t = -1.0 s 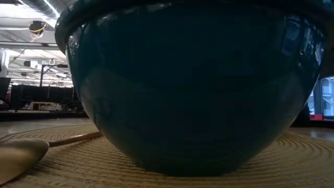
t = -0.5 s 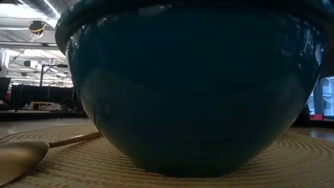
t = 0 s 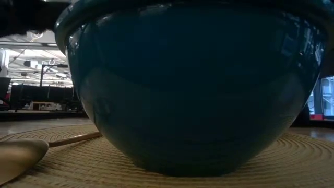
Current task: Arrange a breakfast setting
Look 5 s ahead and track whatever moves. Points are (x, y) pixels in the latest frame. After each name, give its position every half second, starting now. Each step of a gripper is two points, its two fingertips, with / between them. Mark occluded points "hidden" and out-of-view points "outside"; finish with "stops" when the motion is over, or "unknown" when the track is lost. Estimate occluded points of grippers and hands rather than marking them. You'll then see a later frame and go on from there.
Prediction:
black robot gripper: (117, 18)/(115, 29) (120, 13)/(117, 23) (122, 21)/(119, 31) (124, 34)/(120, 43) (125, 51)/(120, 59) (125, 65)/(120, 73) stops

